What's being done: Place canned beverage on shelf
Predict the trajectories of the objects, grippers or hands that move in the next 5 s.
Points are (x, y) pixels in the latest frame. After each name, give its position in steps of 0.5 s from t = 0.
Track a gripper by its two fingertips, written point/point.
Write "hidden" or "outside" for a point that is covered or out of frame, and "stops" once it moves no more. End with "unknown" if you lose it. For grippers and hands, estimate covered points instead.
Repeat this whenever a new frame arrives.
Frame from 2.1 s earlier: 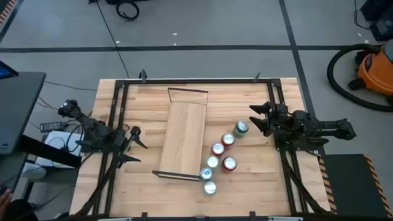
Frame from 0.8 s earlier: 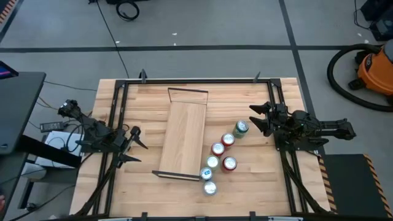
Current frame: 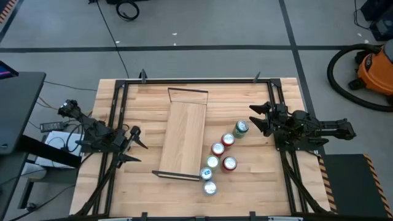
robot's left gripper: (148, 150)/(141, 162) (145, 146)/(138, 159) (145, 145)/(138, 158) (152, 135)/(150, 146) (166, 134)/(166, 145) (184, 142)/(185, 153) (201, 145)/(203, 158) (217, 137)/(221, 150) (221, 138)/(226, 150) (221, 138)/(225, 151) (220, 139)/(224, 154)
robot's right gripper: (249, 117)/(249, 106) (249, 117)/(249, 106) (251, 114)/(251, 104) (256, 108)/(255, 99) (255, 109)/(254, 100) (247, 122)/(245, 111) (243, 126)/(242, 115) (242, 134)/(243, 121) (244, 138)/(244, 124) stops

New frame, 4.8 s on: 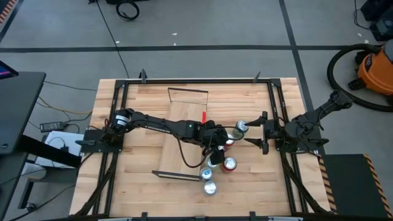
red soda can: (217, 150) (217, 150) (217, 150) (214, 144) (206, 132) (196, 121) (184, 111) (177, 108) stops
robot's left gripper: (220, 138)/(224, 152) (218, 140)/(222, 154) (218, 141)/(222, 152) (218, 135)/(223, 146) (211, 122)/(216, 132) (200, 110)/(205, 121) (188, 104)/(194, 114) (176, 100)/(186, 107) (173, 98)/(182, 104) (173, 97)/(185, 104) (178, 91)/(190, 100)

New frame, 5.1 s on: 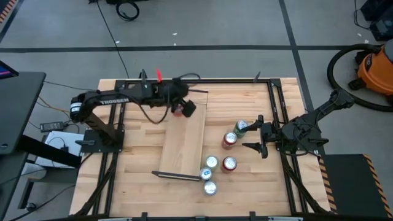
robot's left gripper: (183, 94)/(194, 104) (202, 118)/(210, 131) (203, 134)/(206, 151) (203, 138)/(204, 155) (206, 143)/(207, 159) (214, 146)/(214, 164) (222, 134)/(225, 150) (231, 130)/(235, 145) (232, 128)/(235, 143) (229, 130)/(232, 143) (228, 131)/(231, 142)
robot's right gripper: (242, 143)/(241, 129) (242, 143)/(241, 129) (241, 139)/(241, 124) (238, 136)/(240, 122) (236, 133)/(239, 119) (235, 133)/(238, 119) (237, 130)/(241, 116) stops

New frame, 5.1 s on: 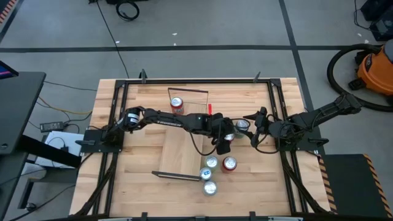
robot's left gripper: (227, 130)/(230, 142) (225, 128)/(228, 140) (219, 118)/(223, 131) (212, 114)/(217, 127) (209, 115)/(214, 127) (199, 109)/(208, 119) (192, 105)/(203, 110) (191, 102)/(203, 105) (194, 102)/(206, 106) (192, 103)/(203, 106) (191, 100)/(202, 104)
robot's right gripper: (239, 130)/(243, 117) (239, 130)/(243, 117) (239, 131)/(243, 118) (239, 135)/(242, 122) (241, 141)/(243, 128) (241, 143)/(243, 129) (246, 141)/(246, 124) (250, 137)/(251, 121) stops

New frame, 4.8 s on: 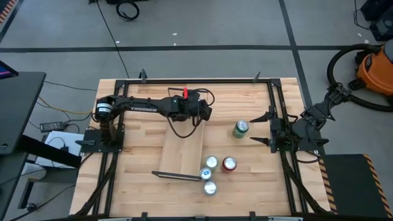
robot's left gripper: (191, 101)/(203, 105) (192, 101)/(203, 105) (193, 102)/(205, 106) (193, 102)/(205, 108) (193, 101)/(207, 106) (194, 99)/(208, 104) (195, 95)/(208, 100) (202, 91)/(216, 100) (214, 111)/(223, 126) (214, 140)/(220, 155) (214, 148)/(219, 164)

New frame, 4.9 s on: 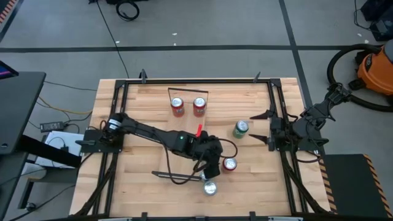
robot's left gripper: (214, 149)/(219, 164) (214, 151)/(219, 166) (216, 153)/(217, 169) (216, 152)/(217, 167) (212, 150)/(214, 165) (210, 147)/(211, 161) (210, 149)/(211, 161) (210, 148)/(212, 159) (210, 145)/(212, 157) (212, 143)/(213, 153) (213, 142)/(215, 153)

